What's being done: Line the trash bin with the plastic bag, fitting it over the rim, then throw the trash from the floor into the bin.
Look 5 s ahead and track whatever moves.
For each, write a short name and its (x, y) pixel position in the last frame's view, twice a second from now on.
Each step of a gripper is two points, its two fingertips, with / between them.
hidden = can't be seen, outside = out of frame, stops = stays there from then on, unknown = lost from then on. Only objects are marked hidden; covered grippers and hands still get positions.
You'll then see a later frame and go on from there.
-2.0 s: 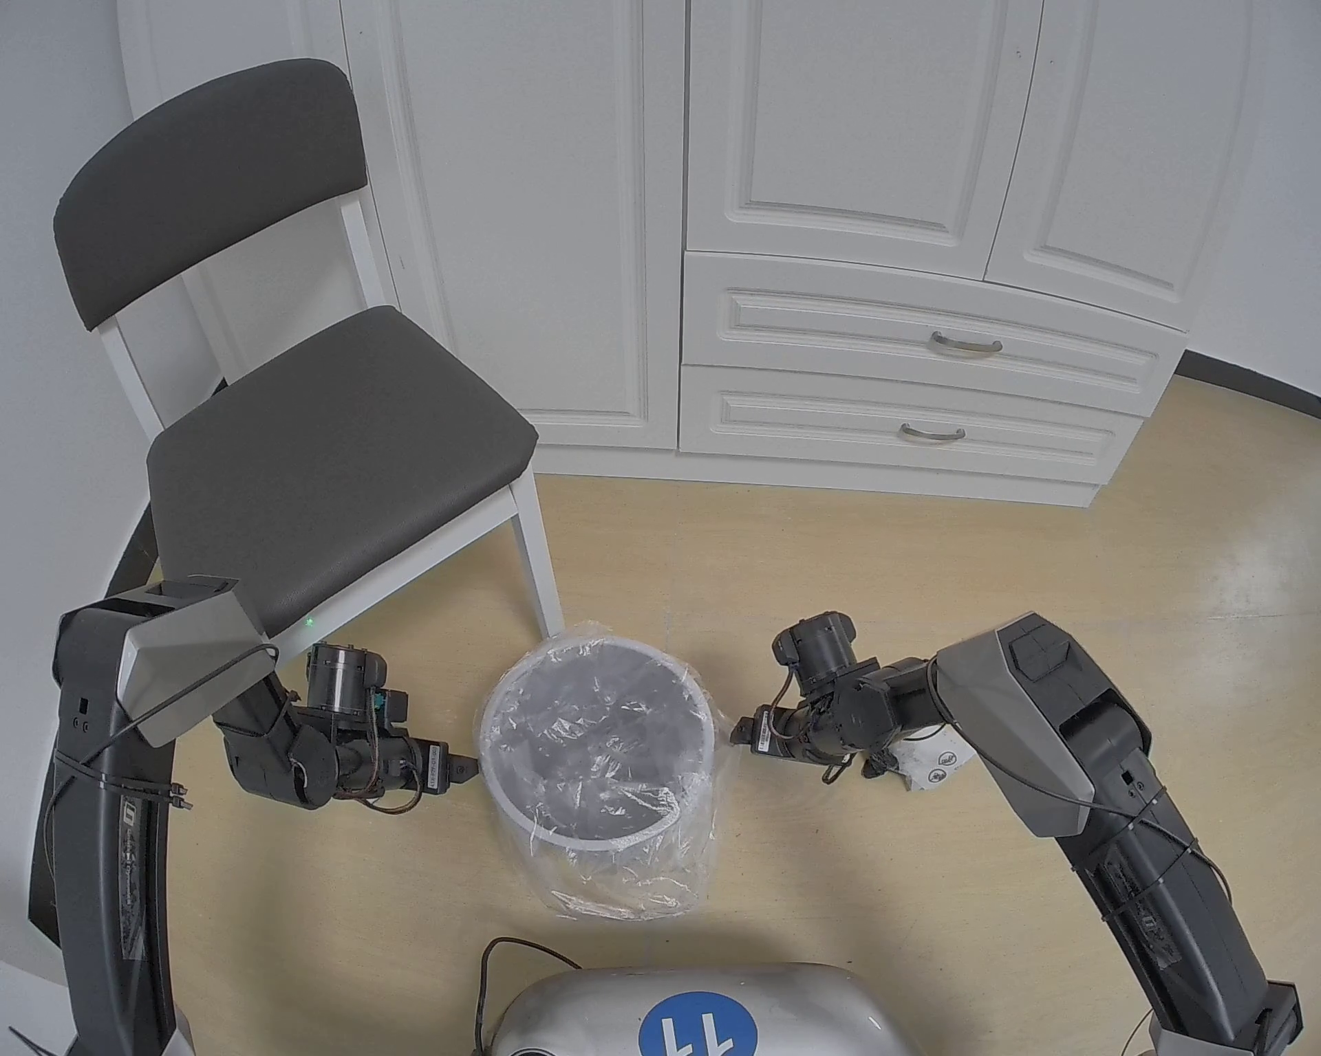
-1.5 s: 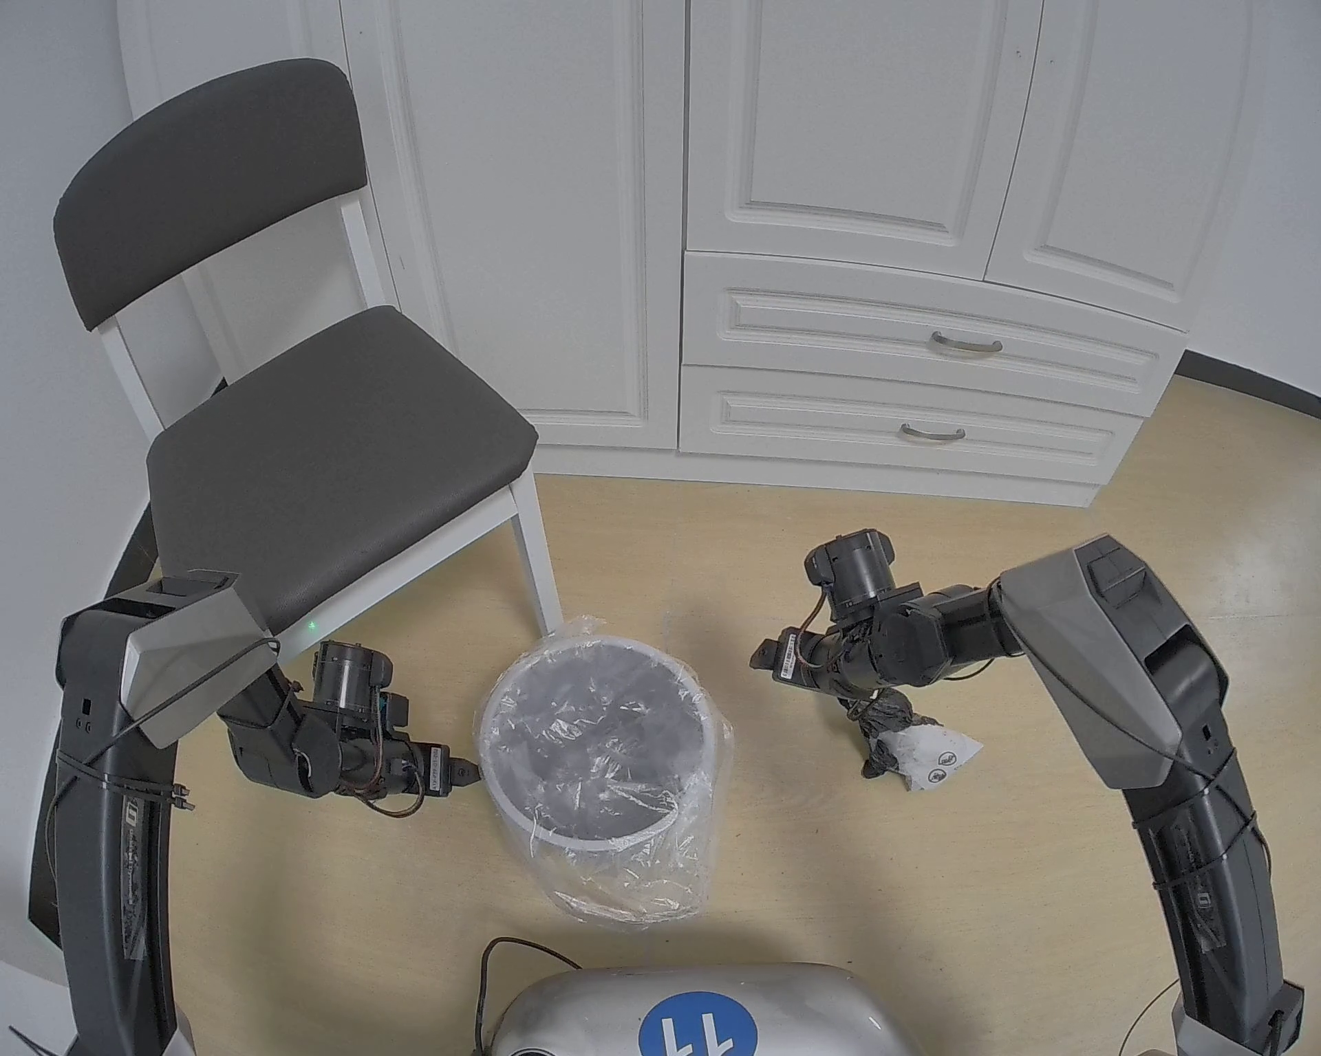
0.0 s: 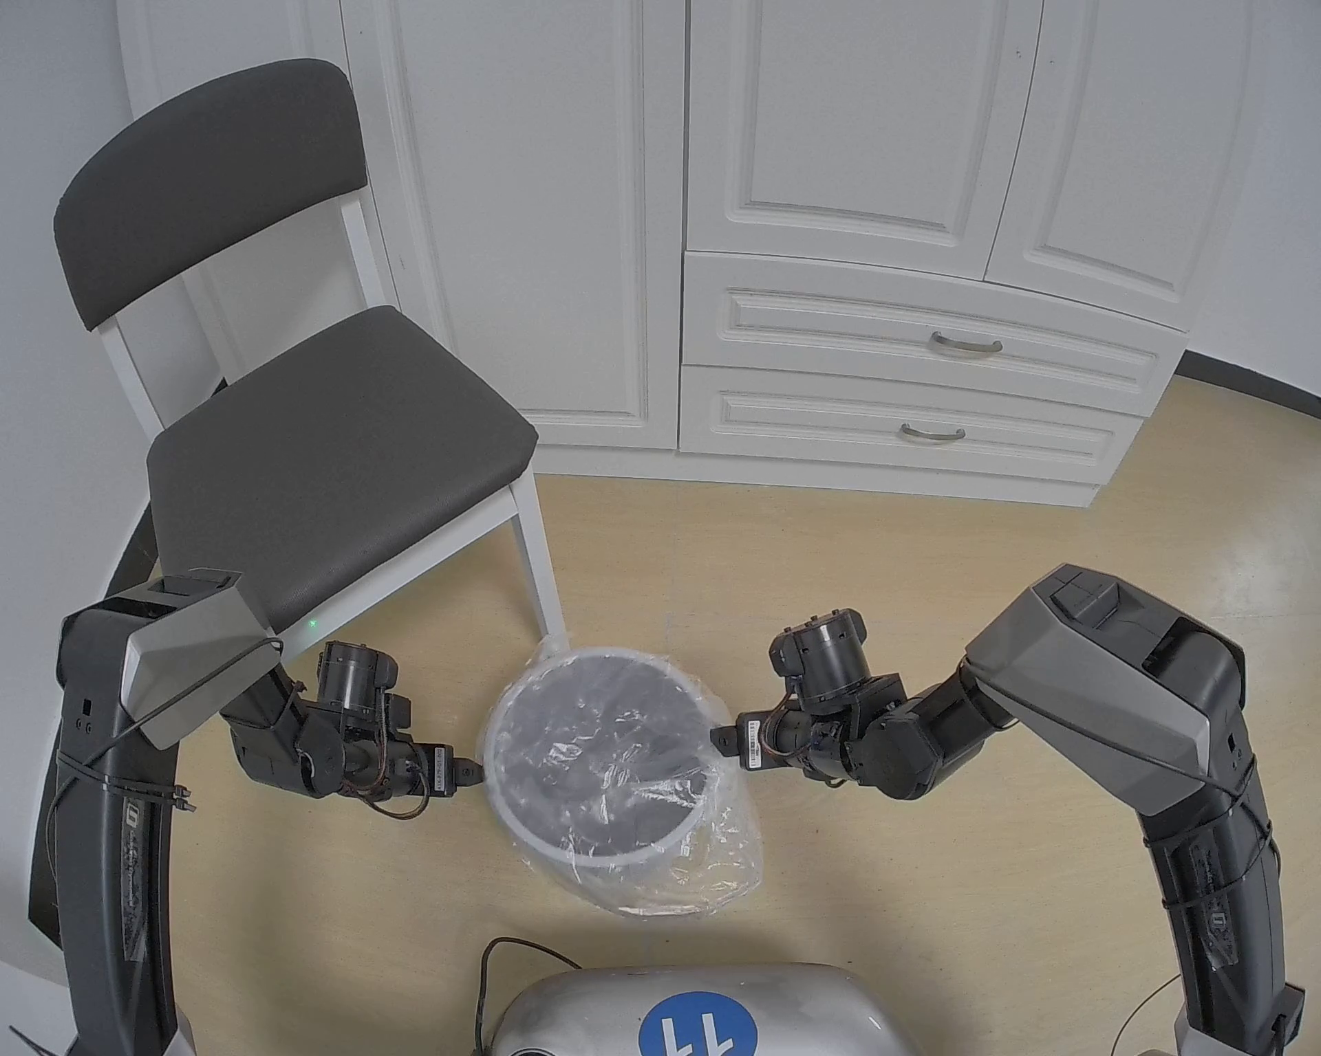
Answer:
robot's right gripper: (720, 733)/(808, 723) (648, 752)/(738, 750) (672, 814)/(761, 797) (641, 760)/(730, 754) (638, 818)/(725, 802) (645, 833)/(730, 810) (671, 789)/(755, 761) (732, 747)/(816, 709) (808, 679)/(889, 654) (826, 671)/(900, 659) (836, 720)/(903, 715)

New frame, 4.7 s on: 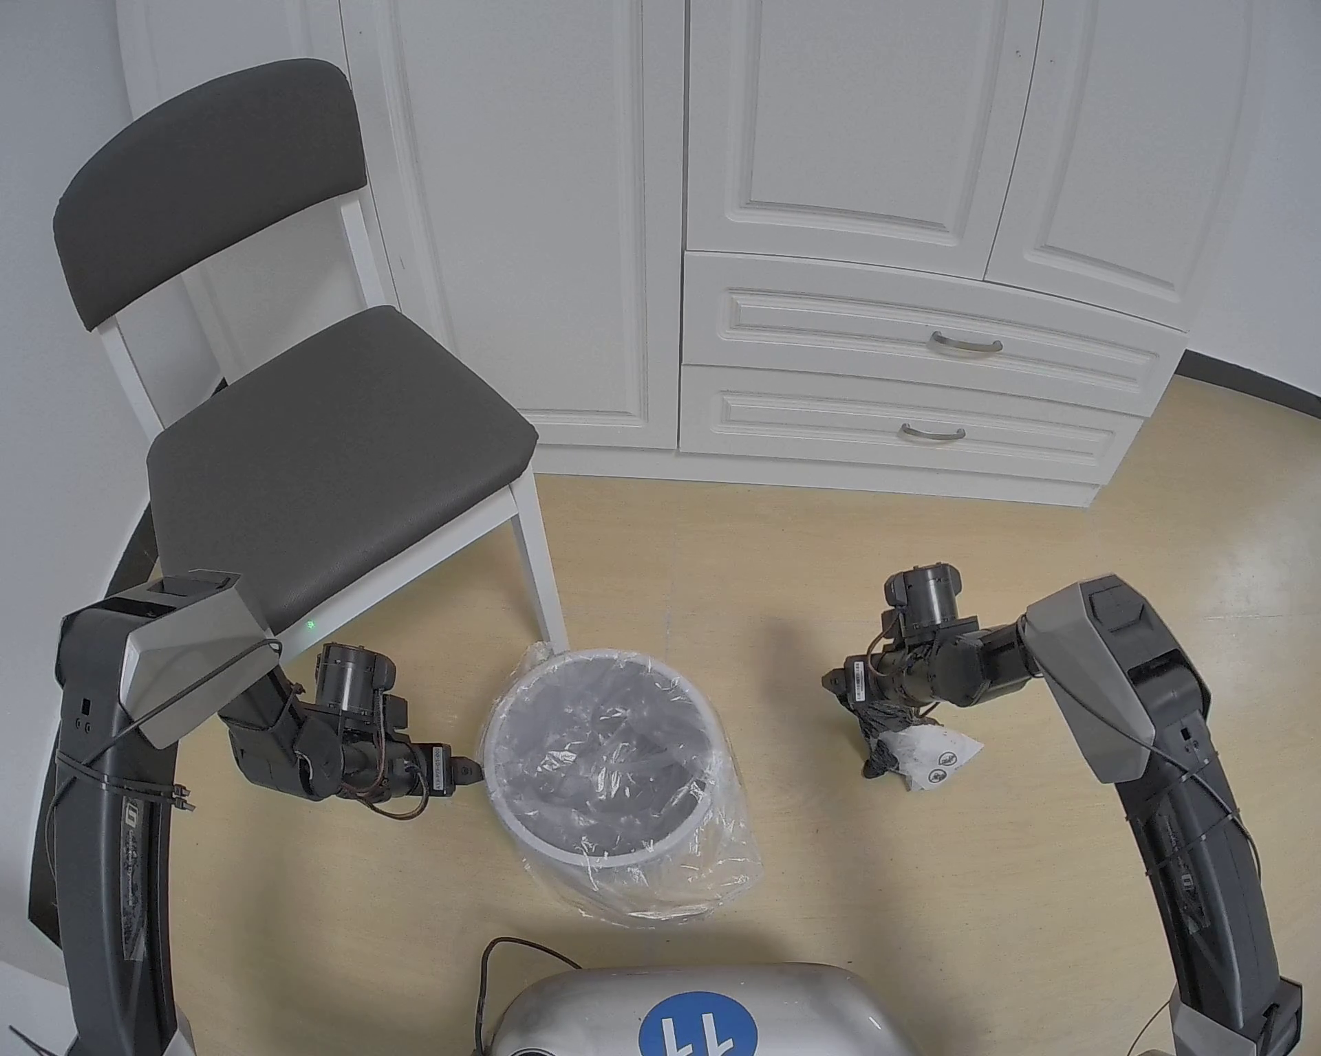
crumpled black and white plastic trash: (904, 736) (904, 736) (904, 736) (904, 736) (857, 732) (842, 736) (827, 740) stops
robot's left gripper: (409, 771)/(482, 771) (407, 771)/(481, 771) (406, 771)/(480, 771) (407, 771)/(480, 771) (407, 771)/(480, 771) (407, 771)/(480, 771) (407, 771)/(480, 770) (402, 770)/(476, 767) (402, 771)/(476, 768) (401, 771)/(475, 767) (399, 734)/(470, 722)
robot's right gripper: (832, 680)/(903, 672) (836, 728)/(904, 722) (868, 730)/(877, 729) (874, 723)/(878, 723) (857, 700)/(861, 700) (845, 684)/(852, 683) (801, 693)/(872, 687) (796, 742)/(863, 736) (829, 745)/(835, 745) (823, 727)/(828, 727) (785, 715)/(853, 710)

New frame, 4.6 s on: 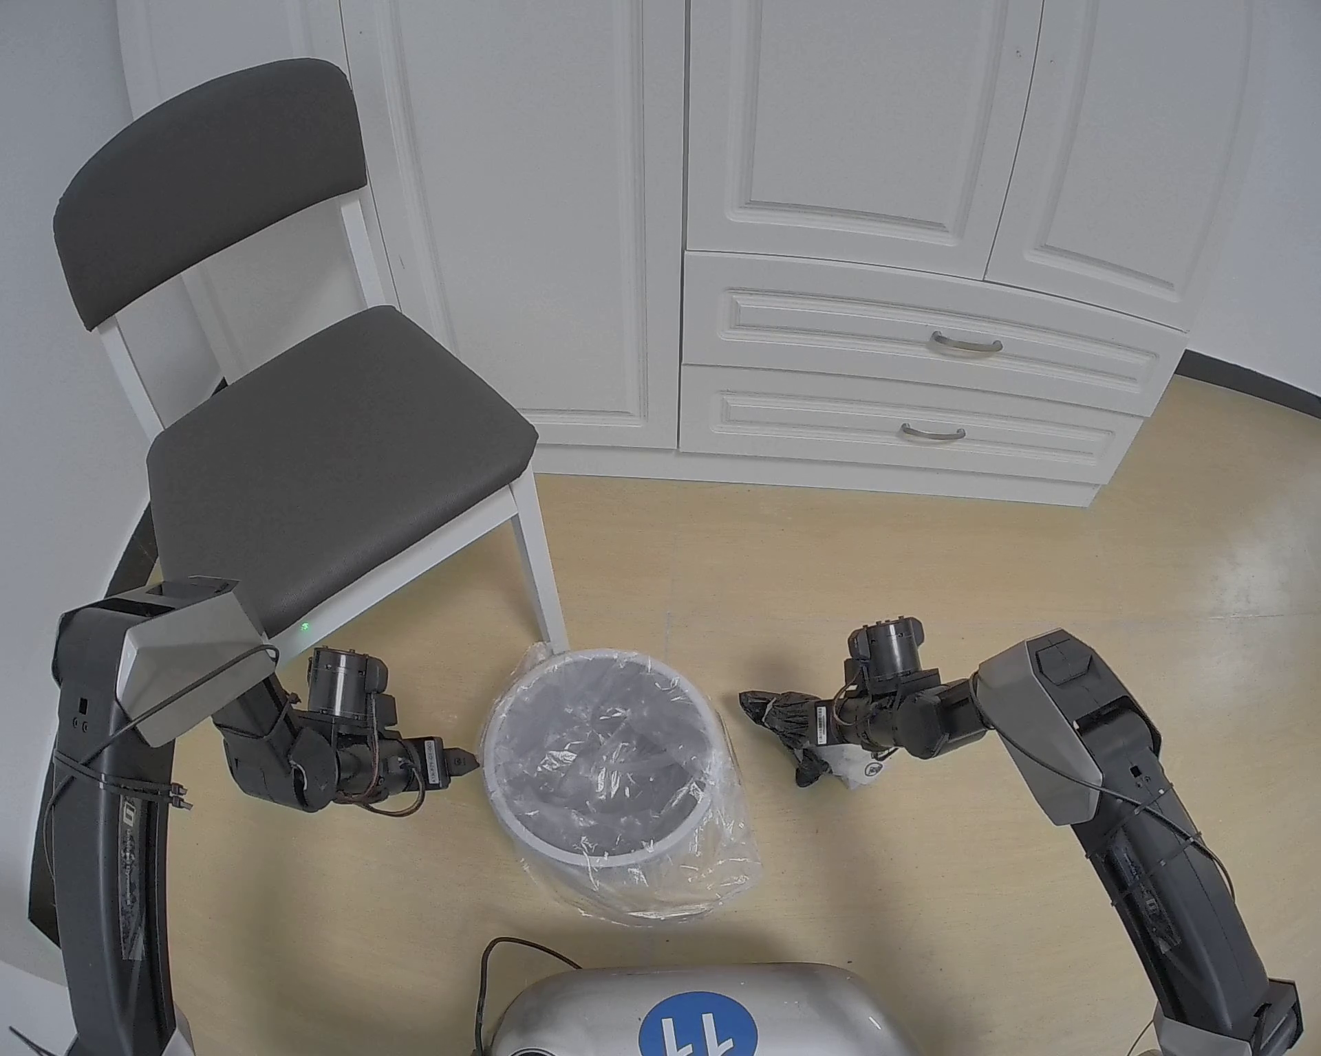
crumpled black and white plastic trash: (824, 740) (824, 740) (824, 740) (830, 740) (852, 745) (868, 750) (877, 753) (874, 719) (878, 685) (877, 631) (846, 602)
robot's left gripper: (401, 765)/(474, 759) (399, 734)/(469, 719) (404, 742)/(472, 724) (404, 746)/(472, 728) (404, 746)/(472, 729) (404, 747)/(472, 729) (404, 746)/(472, 729) (405, 747)/(472, 729) (405, 747)/(472, 730) (389, 711)/(458, 698) (385, 746)/(463, 751)
robot's right gripper: (814, 718)/(832, 717) (786, 716)/(854, 712) (787, 724)/(855, 722) (803, 729)/(870, 727) (843, 745)/(910, 742) (854, 758)/(907, 754) (881, 752)/(884, 752) (884, 709)/(888, 709) (888, 675)/(891, 676) (902, 612)/(906, 612) (873, 586)/(877, 587)

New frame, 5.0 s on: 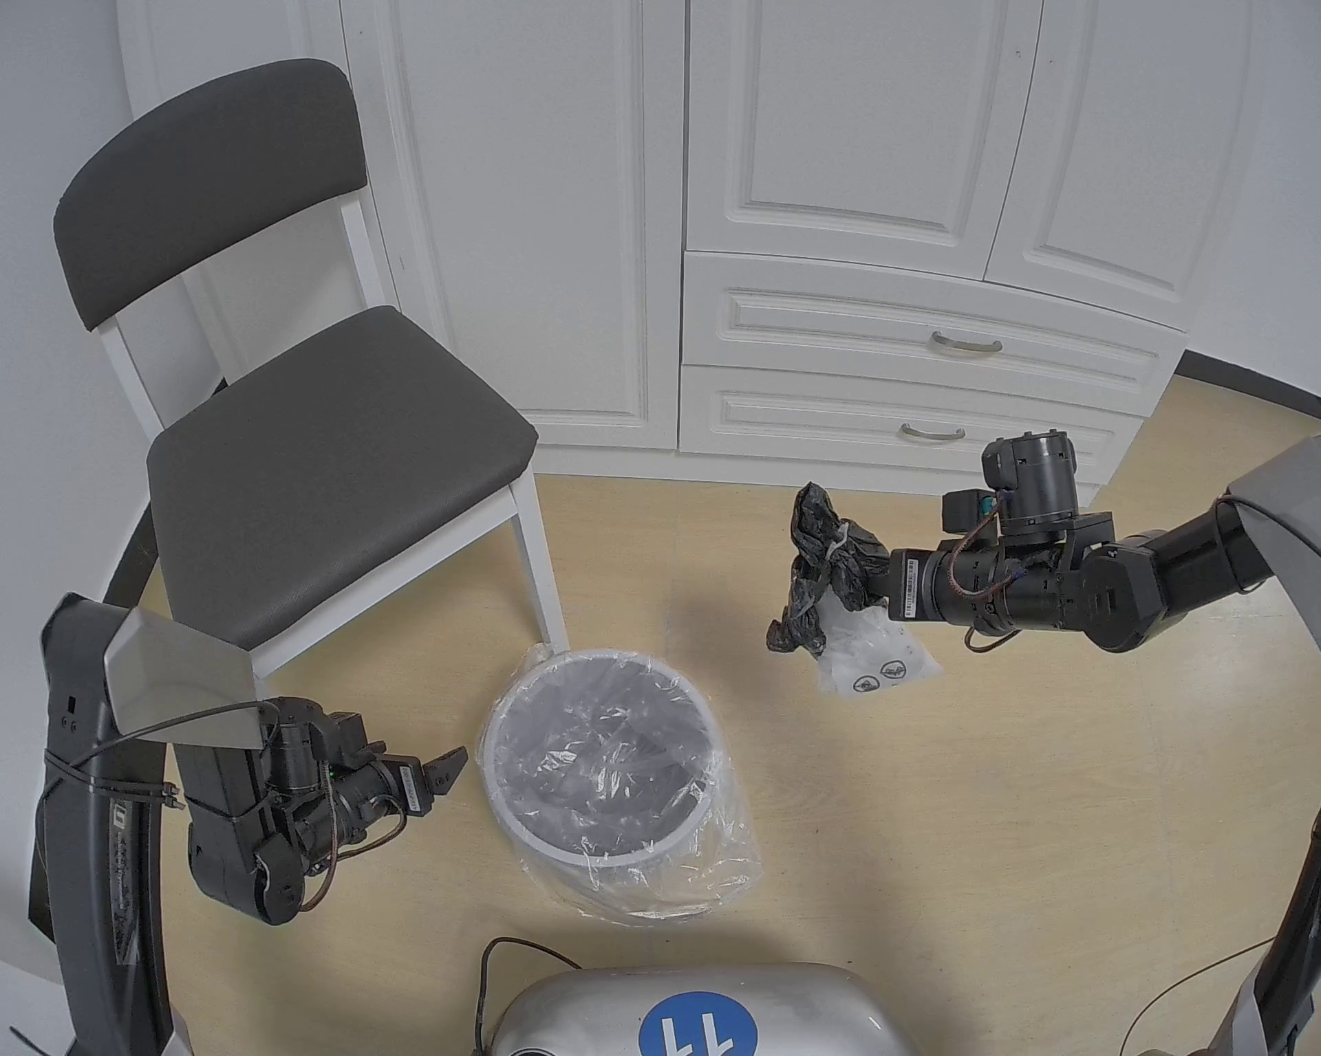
crumpled black and white plastic trash: (846, 602) (751, 653) (655, 704) (559, 755) (562, 739) (569, 738) (581, 758) (594, 778) stops
robot's left gripper: (385, 746)/(463, 751) (404, 678)/(490, 696) (318, 540)/(408, 551) (255, 458)/(342, 459) (226, 426)/(312, 422) (225, 425)/(311, 421) (222, 425)/(308, 420) (226, 432)/(312, 430) (210, 427)/(304, 442) (113, 420)/(206, 435) (38, 469)/(108, 475)
robot's right gripper: (873, 586)/(877, 587) (786, 625)/(791, 625) (643, 657)/(648, 657) (578, 756)/(582, 755) (581, 721)/(584, 721) (596, 736)/(599, 736) (572, 756)/(633, 744) (579, 743)/(652, 714) (811, 664)/(909, 636) (1082, 461)/(1175, 477) outside

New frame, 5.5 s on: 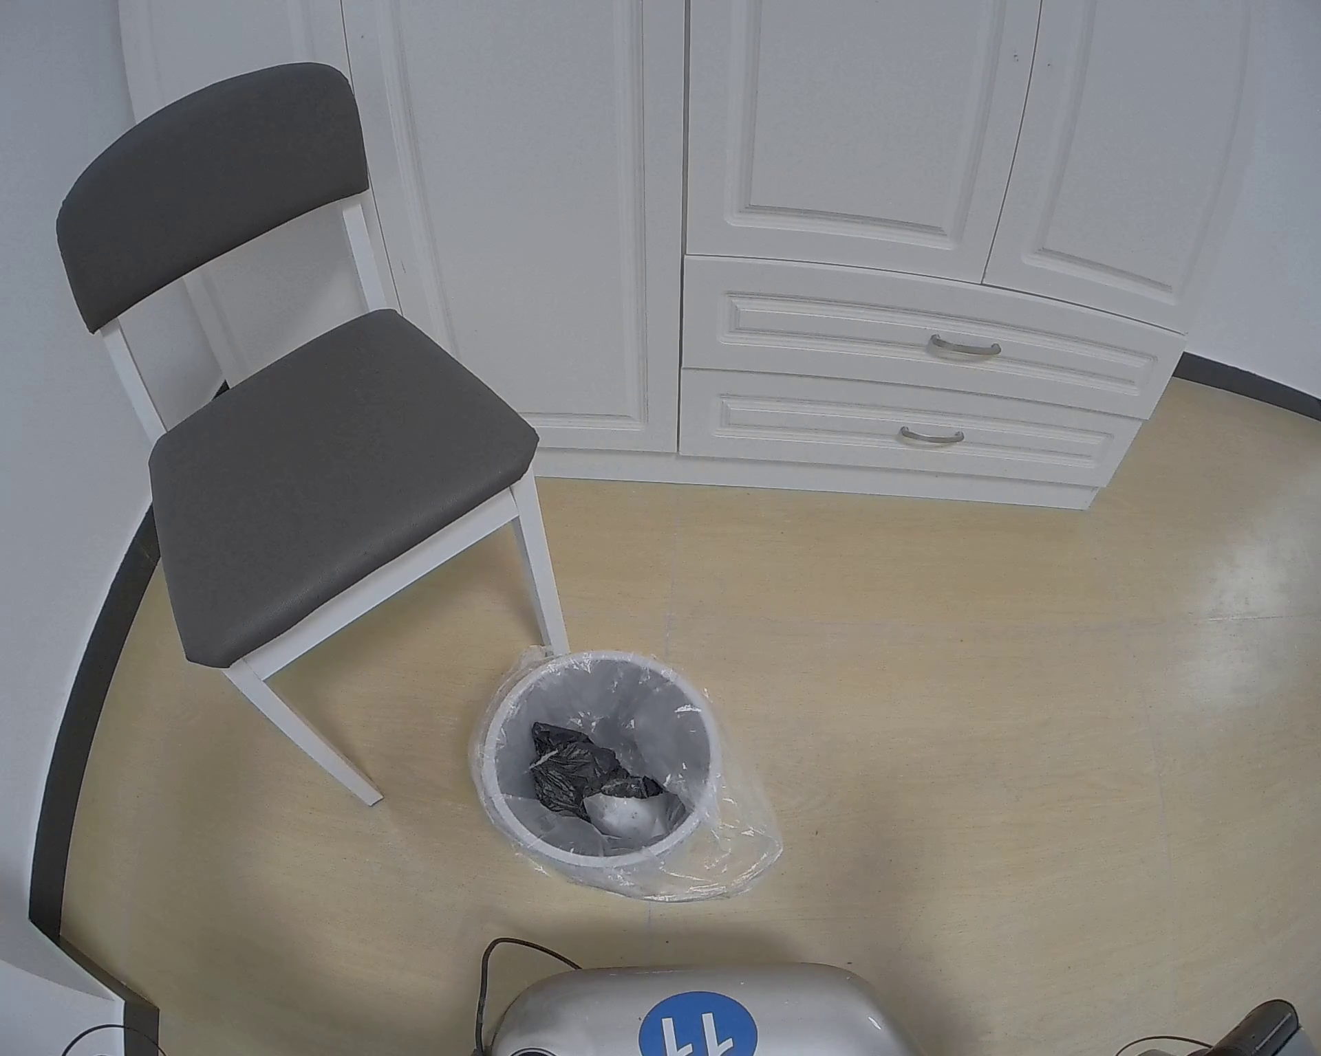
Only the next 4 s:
robot's left gripper: outside outside outside outside outside/(82, 876) (39, 875)/(126, 911) (61, 885)/(156, 936) stops
robot's right gripper: outside outside outside outside outside (1277, 851)/outside (1275, 853)/outside (1249, 878)/(1316, 839) (1231, 898)/(1301, 850)

